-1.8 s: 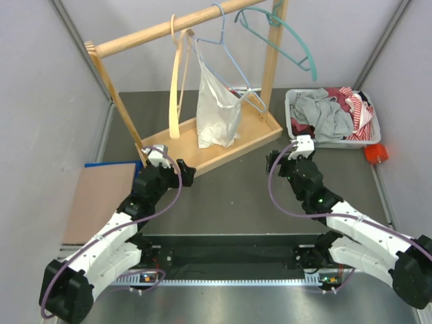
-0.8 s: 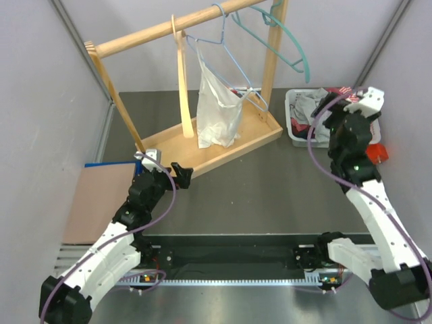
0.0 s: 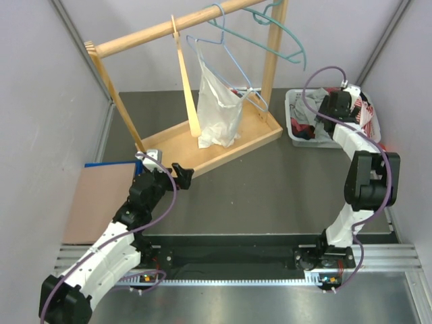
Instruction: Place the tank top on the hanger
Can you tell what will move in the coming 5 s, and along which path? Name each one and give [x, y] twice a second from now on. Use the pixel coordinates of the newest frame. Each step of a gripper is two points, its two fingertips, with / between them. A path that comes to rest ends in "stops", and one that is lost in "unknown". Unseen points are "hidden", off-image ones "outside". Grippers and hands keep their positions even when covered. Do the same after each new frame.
gray tank top: [323, 116] [323, 116] [323, 116] [328, 118] [360, 134] [294, 146] [238, 163] [248, 184] [248, 184] [252, 184] [258, 184]
teal hanger: [267, 32] [271, 33] [274, 32] [272, 32] [271, 33] [273, 33] [275, 33] [277, 34] [277, 36] [275, 37] [273, 38]
robot's left gripper: [172, 169]/[192, 169] [174, 170]/[193, 170] [173, 169]/[193, 170] [173, 169]/[193, 170] [173, 169]/[193, 170] [175, 169]/[195, 170] [185, 171]/[203, 175] [197, 176]/[215, 181] [211, 178]/[226, 180] [238, 180]/[238, 181] [282, 193]/[291, 203]
robot's right gripper: [324, 117]/[342, 124] [322, 113]/[340, 120] [320, 118]/[331, 122] [333, 109]/[334, 109] [380, 78]/[381, 78] [292, 95]/[292, 95] [258, 148]/[259, 148] [263, 174]/[280, 175] [258, 171]/[276, 172] [264, 170]/[285, 173] [285, 161]/[308, 167]

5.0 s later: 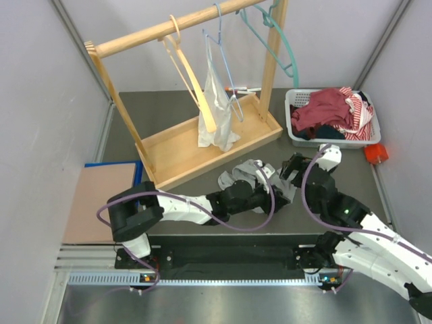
gray tank top: [259, 184] [258, 187] [256, 188] [254, 187] [247, 182] [240, 182] stops
robot's left gripper: [284, 194]/[290, 200] [236, 176]/[256, 188] [223, 172]/[239, 178] [236, 172]/[239, 173] [217, 141]/[217, 141] [209, 162]/[209, 162] [205, 178]/[205, 178] [204, 177]/[204, 177] stops
robot's right gripper: [284, 162]/[307, 167] [270, 170]/[293, 172] [262, 183]/[283, 185] [263, 184]/[284, 186] [268, 180]/[288, 182] [256, 181]/[275, 181] [278, 133]/[302, 132] [254, 83]/[285, 80] [252, 56]/[283, 56] [269, 57]/[272, 57] [270, 52]/[273, 51]

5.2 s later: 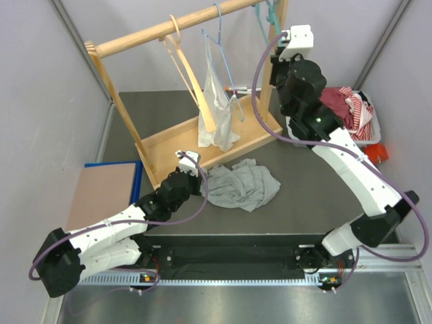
gray tank top: [240, 186] [240, 186] [241, 183] [242, 179] [244, 181] [245, 184] [249, 187] stops
teal hanger: [273, 35] [284, 95] [290, 135] [288, 152] [308, 148] [317, 145] [311, 145] [303, 145] [300, 145] [296, 147] [292, 149]
robot's left gripper: [202, 175]/[202, 175] [199, 174]/[199, 174] [192, 155]/[192, 155] [195, 139]/[195, 139] [237, 153]/[237, 153] [291, 191]/[296, 196] [237, 162]/[253, 172] [223, 162]/[234, 164] [227, 170]/[236, 172] [238, 171]/[239, 171] [227, 151]/[227, 151]
robot's right gripper: [277, 56]/[280, 56] [294, 115]/[297, 115] [300, 164]/[302, 164] [298, 181]/[300, 180] [330, 170]/[333, 170] [335, 169]/[338, 169] [326, 168]/[329, 167] [317, 167]/[320, 167] [316, 167]/[318, 167] [312, 169]/[315, 168] [306, 170]/[308, 170]

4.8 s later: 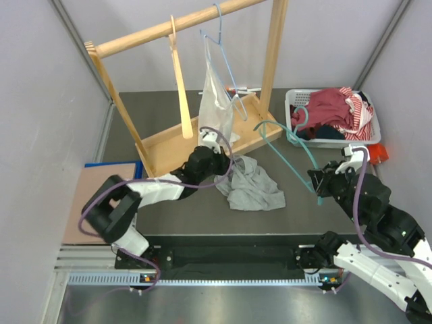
gray tank top: [250, 186] [252, 187] [252, 187] [252, 187] [251, 188] [246, 186] [242, 185] [242, 184] [241, 184] stops
teal hanger: [294, 148] [290, 149] [289, 152] [290, 155] [289, 157] [281, 162] [268, 170] [255, 173] [247, 172] [239, 172] [231, 173]
robot's left gripper: [232, 161]/[232, 161] [233, 180]/[233, 180] [223, 189]/[237, 206] [233, 190]/[242, 198] [236, 188]/[240, 192] [216, 162]/[216, 162] [202, 157]/[202, 157] [200, 158]/[200, 158] [201, 156]/[201, 156] [211, 154]/[211, 154] [203, 148]/[216, 152]
robot's right gripper: [309, 169]/[312, 169] [303, 170]/[305, 169] [306, 172]/[308, 172] [306, 177]/[309, 176] [305, 177]/[308, 177] [302, 181]/[304, 180] [291, 185]/[293, 185] [278, 191]/[280, 190] [269, 184]/[271, 183] [259, 184]/[261, 183] [250, 184]/[251, 183]

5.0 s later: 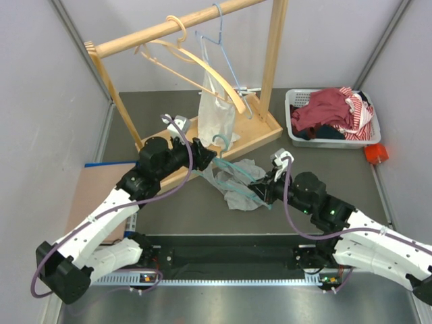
gray tank top: [238, 184] [233, 183] [231, 183] [230, 183] [231, 184] [230, 184] [228, 184] stops
teal hanger: [230, 173] [220, 174] [217, 174] [214, 175] [210, 177] [207, 175] [204, 174] [203, 173] stops
robot's left gripper: [203, 147]/[216, 152] [206, 148]/[218, 153] [209, 153]/[213, 155] [203, 158]/[203, 158] [199, 159]/[199, 159] [196, 158]/[197, 158] [192, 156]/[192, 156] [187, 157]/[187, 157] stops
robot's right gripper: [249, 184]/[250, 183] [238, 186]/[239, 184] [234, 184]/[236, 183] [227, 181]/[242, 171] [244, 173]/[263, 170] [246, 180]/[263, 179] [254, 186]/[254, 186] [251, 189]/[251, 189] [242, 193]/[242, 193] [234, 181]/[234, 181] [206, 181]/[206, 181]

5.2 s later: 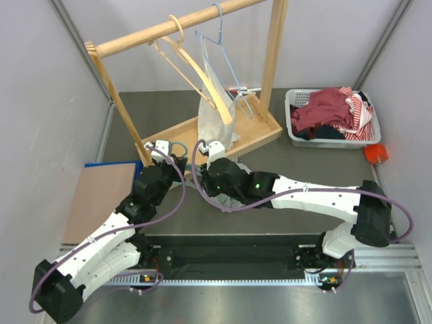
gray tank top: [225, 186] [223, 186] [221, 188] [221, 188] [221, 186] [229, 182] [241, 183] [245, 170] [247, 154] [253, 119] [256, 105]
teal hanger: [200, 173] [202, 175] [206, 178] [213, 178] [221, 175] [241, 172] [264, 170] [270, 145] [272, 115] [271, 58] [271, 36]
robot's left gripper: [185, 158]/[185, 158] [185, 158]/[186, 158] [191, 160]/[191, 160] [196, 161]/[197, 161] [186, 155]/[205, 164] [176, 152]/[197, 159] [169, 152]/[191, 155] stops
robot's right gripper: [201, 183]/[203, 182] [204, 184]/[222, 173] [218, 186]/[234, 175] [217, 185]/[221, 182] [231, 186]/[232, 185] [253, 185]/[255, 184] [277, 183]/[279, 182] [288, 163]/[291, 163] [285, 129]/[287, 129] [282, 74]/[285, 73] [281, 48]/[283, 47]

